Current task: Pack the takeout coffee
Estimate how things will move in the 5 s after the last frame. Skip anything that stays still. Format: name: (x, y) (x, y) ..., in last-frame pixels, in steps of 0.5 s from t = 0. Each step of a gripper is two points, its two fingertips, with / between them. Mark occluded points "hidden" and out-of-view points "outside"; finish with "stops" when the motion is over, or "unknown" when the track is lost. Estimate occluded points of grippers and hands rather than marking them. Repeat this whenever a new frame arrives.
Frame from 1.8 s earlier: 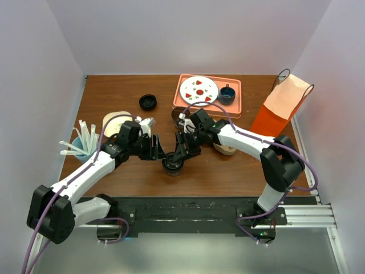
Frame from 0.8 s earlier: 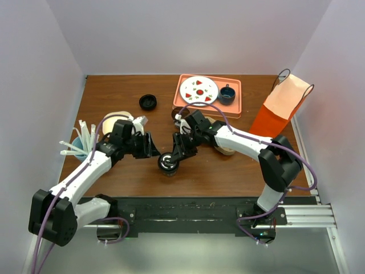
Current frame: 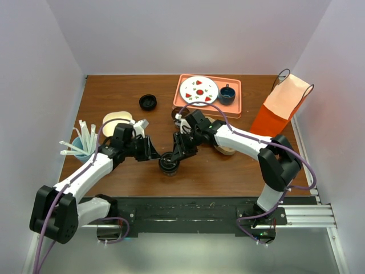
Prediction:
black lidded coffee cup: (169, 164) (173, 162) (173, 162) (173, 162) (173, 162) (175, 161) (176, 161) (176, 161) (177, 161) (178, 160) (180, 159)
robot's left gripper: (158, 158)/(160, 157) (162, 156)/(164, 155) (159, 147)/(167, 146) (160, 158)/(170, 158) (165, 159)/(171, 159) (168, 157)/(173, 158) (168, 157)/(173, 157) (168, 157)/(173, 158) (169, 157)/(173, 158) (171, 156)/(176, 156) (174, 154)/(178, 155)
robot's right gripper: (172, 161)/(178, 160) (176, 160)/(181, 159) (177, 160)/(181, 159) (177, 159)/(181, 159) (177, 160)/(182, 159) (179, 152)/(187, 152) (185, 145)/(189, 145) (184, 153)/(187, 153) (185, 155)/(186, 155) (187, 154)/(190, 154) (189, 145)/(192, 145)

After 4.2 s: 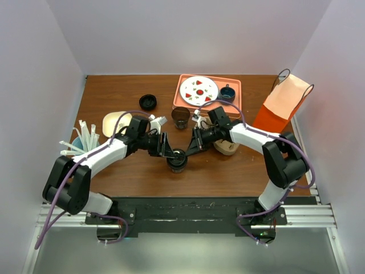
black lidded coffee cup: (177, 160) (179, 159) (181, 158) (182, 158) (182, 159) (183, 159) (183, 158) stops
robot's left gripper: (170, 157)/(174, 157) (173, 155)/(177, 155) (174, 154)/(179, 154) (174, 154)/(179, 155) (174, 155)/(179, 155) (175, 156)/(179, 156) (174, 156)/(179, 156) (174, 156)/(179, 155) (174, 156)/(179, 155) (175, 156)/(179, 155) (172, 149)/(180, 148)
robot's right gripper: (186, 156)/(187, 156) (189, 150)/(192, 150) (187, 147)/(190, 147) (186, 148)/(188, 148) (188, 149)/(189, 149) (188, 150)/(190, 150) (187, 139)/(192, 139) (195, 153)/(199, 154) (191, 160)/(194, 160) (192, 162)/(193, 162) (192, 145)/(196, 145)

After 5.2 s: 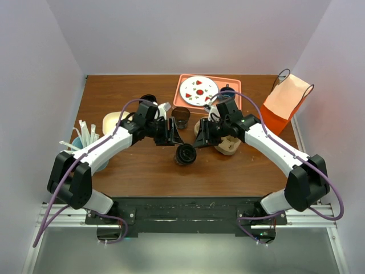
black lidded coffee cup: (185, 155) (200, 165) (202, 165) (204, 165) (200, 168) (200, 168) (203, 165) (209, 160) (209, 159) (209, 157) (212, 155)
robot's left gripper: (174, 144)/(182, 143) (169, 147)/(178, 147) (168, 150)/(178, 151) (169, 151)/(179, 152) (169, 155)/(178, 156) (169, 155)/(178, 156) (169, 155)/(178, 157) (167, 153)/(177, 155) (166, 153)/(175, 155) (165, 153)/(175, 155) (163, 155)/(173, 157)
robot's right gripper: (193, 146)/(198, 147) (195, 150)/(200, 150) (209, 161)/(217, 165) (209, 157)/(217, 161) (207, 154)/(217, 160) (207, 163)/(217, 171) (205, 165)/(213, 174) (212, 167)/(214, 168) (213, 156)/(222, 160) (211, 157)/(220, 160) (212, 158)/(217, 159)

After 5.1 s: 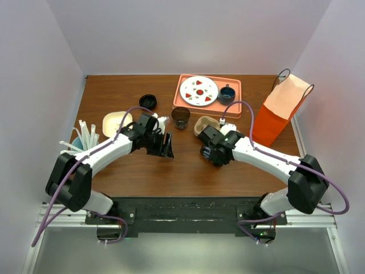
black lidded coffee cup: (213, 155) (229, 153) (248, 157) (248, 161) (252, 160) (263, 166) (271, 175) (272, 175) (271, 174) (308, 188) (324, 205)
orange paper bag: (281, 107) (281, 107) (281, 107) (281, 107) (281, 107) (287, 106) (294, 106) stops
robot's left gripper: (163, 155)/(173, 157) (163, 154)/(172, 156) (163, 152)/(172, 153) (163, 151)/(172, 153) (162, 155)/(171, 157) (162, 150)/(171, 152) (161, 152)/(170, 154) (161, 152)/(170, 154) (163, 148)/(172, 149) (165, 144)/(174, 145) (166, 143)/(175, 144)
robot's right gripper: (215, 158)/(220, 160) (231, 155)/(236, 155) (248, 159)/(253, 159) (248, 162)/(253, 161) (248, 164)/(251, 163) (258, 152)/(273, 156) (258, 162)/(273, 172) (260, 165)/(274, 172) (262, 167)/(271, 171) (259, 163)/(271, 168) (261, 154)/(275, 161)

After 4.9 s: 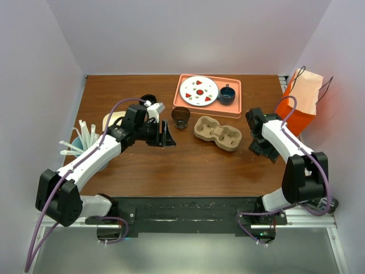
orange paper bag: (294, 106) (295, 106) (296, 103) (298, 100) (299, 100) (299, 97) (300, 94) stops
robot's left gripper: (166, 143)/(175, 144) (167, 138)/(176, 139) (163, 143)/(171, 145) (160, 145)/(169, 147) (172, 135)/(178, 136) (166, 151)/(173, 154) (159, 163)/(166, 168) (155, 160)/(163, 166) stops
robot's right gripper: (260, 155)/(275, 162) (285, 149)/(294, 159) (312, 159)/(319, 166) (316, 156)/(323, 164) (304, 139)/(314, 149) (313, 149)/(330, 154) (302, 156)/(319, 150) (308, 189)/(325, 183) (315, 198)/(328, 187) (314, 203)/(330, 190) (317, 203)/(333, 190)

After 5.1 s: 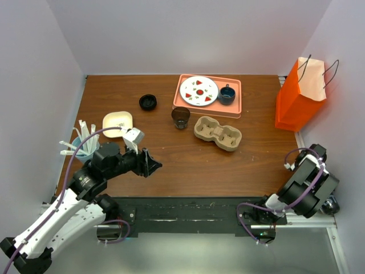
black lidded coffee cup: (325, 200) (326, 200) (320, 194) hidden (287, 141) (255, 115) (211, 116) (168, 118) (166, 120) (166, 121) (167, 123)
robot's left gripper: (153, 158)/(161, 164) (152, 158)/(161, 163) (152, 157)/(160, 162) (150, 155)/(159, 160) (147, 149)/(158, 152) (140, 126)/(154, 128) (130, 107)/(144, 106) (141, 113)/(151, 112) (142, 111)/(152, 110) (149, 111)/(157, 110) (156, 113)/(156, 113)
robot's right gripper: (317, 203)/(333, 190) (319, 202)/(331, 192) (313, 200)/(326, 192) (303, 181)/(316, 176) (280, 144)/(292, 140) (237, 102)/(248, 96) (162, 121)/(167, 109) (167, 127)/(172, 114) (168, 129)/(173, 116) (169, 131)/(173, 119) (169, 132)/(173, 120)

